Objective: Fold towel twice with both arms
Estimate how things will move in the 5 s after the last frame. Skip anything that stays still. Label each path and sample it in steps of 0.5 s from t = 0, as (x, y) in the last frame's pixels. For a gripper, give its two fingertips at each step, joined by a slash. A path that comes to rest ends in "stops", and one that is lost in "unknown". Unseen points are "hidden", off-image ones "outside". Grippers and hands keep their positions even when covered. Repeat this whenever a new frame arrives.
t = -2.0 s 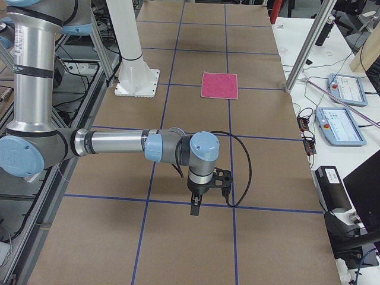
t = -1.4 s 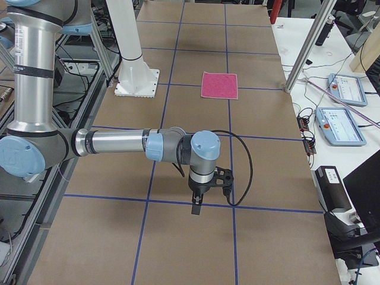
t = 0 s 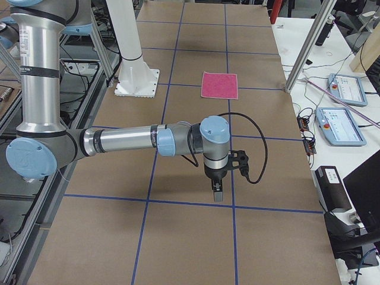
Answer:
robot's left gripper: outside outside (235, 2)/(232, 6) (233, 17)/(232, 20) (227, 34)/(228, 37) (215, 54)/(218, 57) (206, 64)/(210, 68) (205, 70)/(209, 73) (205, 71)/(208, 73) stops
robot's right gripper: (215, 178)/(218, 199) (222, 162)/(226, 182) (228, 141)/(231, 159) (230, 122)/(230, 138) (230, 106)/(227, 120) (222, 95)/(217, 108) (214, 89)/(208, 102) stops

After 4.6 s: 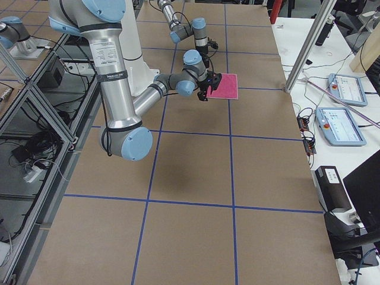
robot's right gripper: (212, 87)/(207, 100) (212, 87)/(207, 100) (212, 87)/(207, 100) (212, 87)/(207, 100) (212, 87)/(207, 100) (212, 88)/(206, 100) (209, 87)/(203, 99) (207, 86)/(201, 97) (207, 88)/(202, 96) (205, 91)/(201, 98) (205, 93)/(201, 99)

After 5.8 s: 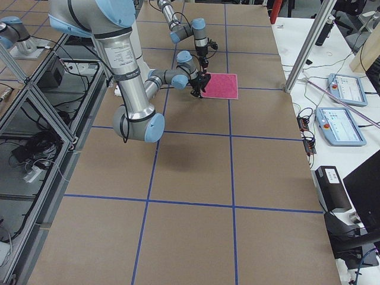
robot's left gripper: (205, 72)/(205, 72) (205, 72)/(205, 72) (205, 72)/(205, 72) (205, 72)/(205, 72) (205, 72)/(205, 72) (203, 69)/(203, 69) (204, 64)/(204, 64) (211, 62)/(211, 62) (215, 63)/(215, 63) (221, 64)/(221, 64) (223, 65)/(223, 65)
robot's right gripper: (204, 92)/(201, 98) (204, 93)/(201, 98) (203, 93)/(202, 96) (203, 94)/(202, 95) (203, 93)/(203, 93) (202, 88)/(202, 88) (203, 84)/(203, 84) (207, 86)/(207, 86) (212, 86)/(212, 86) (218, 87)/(218, 87) (223, 88)/(223, 88)

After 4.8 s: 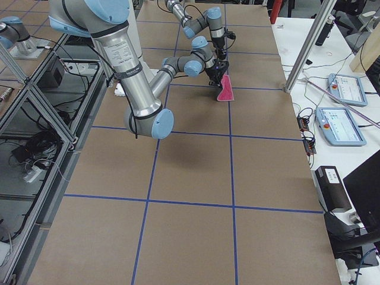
robot's left gripper: (223, 65)/(223, 65) (224, 66)/(224, 66) (225, 68)/(225, 68) (226, 69)/(226, 69) (226, 68)/(227, 69) (229, 65)/(233, 67) (229, 64)/(234, 67) (225, 65)/(229, 69) (220, 69)/(224, 73) (220, 73)/(223, 76) (221, 74)/(223, 76)
robot's right gripper: (221, 87)/(221, 87) (225, 88)/(225, 88) (226, 89)/(226, 89) (228, 90)/(228, 90) (230, 90)/(230, 90) (238, 87)/(234, 94) (242, 85)/(236, 95) (244, 90)/(241, 101) (246, 98)/(247, 110) stops

